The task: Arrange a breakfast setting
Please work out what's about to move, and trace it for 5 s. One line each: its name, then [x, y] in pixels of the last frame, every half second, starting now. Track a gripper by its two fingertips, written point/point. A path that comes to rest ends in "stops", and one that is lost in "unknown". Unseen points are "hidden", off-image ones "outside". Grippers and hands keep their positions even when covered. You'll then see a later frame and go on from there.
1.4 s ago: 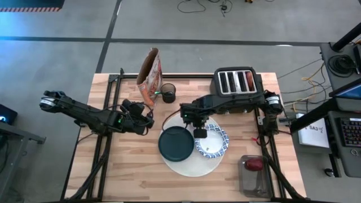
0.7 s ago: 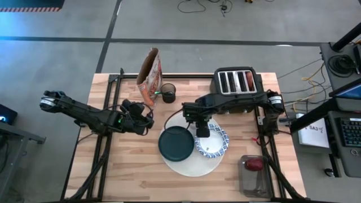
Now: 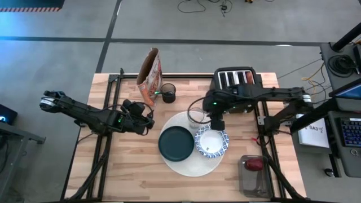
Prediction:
robot's left gripper: [145, 103]/[153, 110] [145, 103]/[153, 110] [144, 103]/[153, 109] [144, 102]/[153, 108] [144, 102]/[153, 108] [144, 102]/[153, 108] [147, 102]/[155, 108] [143, 96]/[152, 101] [137, 92]/[150, 97] [139, 88]/[152, 91] [146, 88]/[152, 89]
robot's right gripper: [207, 116]/[207, 112] [217, 118]/[217, 114] [220, 119]/[220, 116] [222, 120]/[223, 117] [225, 120]/[225, 117] stops

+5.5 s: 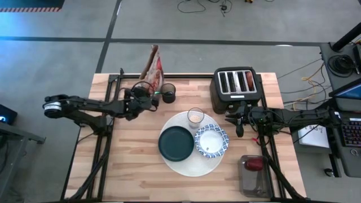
orange and white cereal bag: [151, 75] [141, 78] [140, 91] [146, 110] [152, 125] [158, 138] [161, 143] [164, 147] [168, 147] [172, 145] [175, 146]
robot's left gripper: [148, 88]/[148, 88] [137, 89]/[137, 89] [131, 98]/[131, 98] [130, 115]/[130, 115] [136, 128]/[136, 128] [142, 139]/[142, 139] [144, 143]/[144, 143] [150, 146]/[150, 146] [156, 144]/[156, 144] [160, 143]/[160, 143] [170, 142]/[170, 142]

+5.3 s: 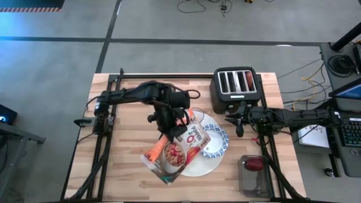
orange and white cereal bag: [177, 147] [181, 148] [186, 150] [191, 152] [195, 152] [196, 155] [197, 151] [189, 154] [182, 153] [175, 152] [172, 151]
robot's left gripper: [171, 141]/[171, 141] [176, 139]/[176, 139] [181, 138]/[181, 138] [187, 139]/[187, 139] [191, 139]/[191, 139] [192, 141]/[192, 141] [194, 137]/[194, 137] [186, 142]/[186, 142] [180, 143]/[180, 143] [171, 144]/[171, 144] [167, 144]/[167, 144]

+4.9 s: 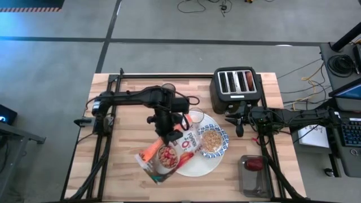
orange and white cereal bag: [170, 151] [180, 155] [188, 151] [192, 149] [186, 147] [178, 145] [170, 139] [162, 124] [154, 110] [145, 98] [134, 90]
robot's left gripper: [166, 144]/[166, 144] [177, 141]/[177, 141] [186, 135]/[186, 135] [190, 132]/[190, 132] [185, 137]/[185, 137] [172, 139]/[172, 139] [165, 138]/[165, 138] [157, 130]/[157, 130] [142, 118]/[142, 118] [134, 104]/[134, 104] [129, 97]/[129, 97]

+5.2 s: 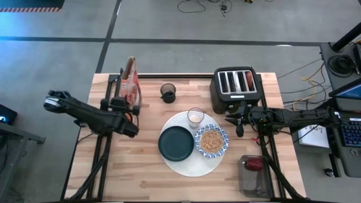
orange and white cereal bag: [130, 86] [126, 81] [124, 80] stops
robot's left gripper: [127, 96]/[127, 96] [123, 94]/[123, 94] [123, 94]/[123, 94] [123, 100]/[127, 100] [121, 113]/[127, 114] [137, 121]/[143, 124] [152, 114]/[156, 119] [156, 105]/[159, 111] [165, 103]/[167, 109] [167, 109]/[169, 115] [172, 110]/[175, 116]

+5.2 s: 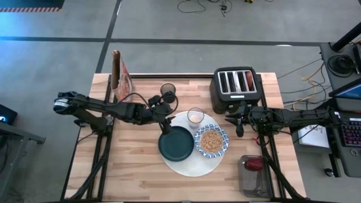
robot's right gripper: [225, 119]/[226, 116] [225, 119]/[226, 116] [225, 119]/[226, 116] [225, 118]/[226, 116] [223, 113]/[223, 111] [239, 96]/[242, 93] [248, 90]/[254, 88] [247, 85]/[254, 84] [247, 80]/[253, 79] [247, 77]/[253, 76] [248, 76]/[252, 76]

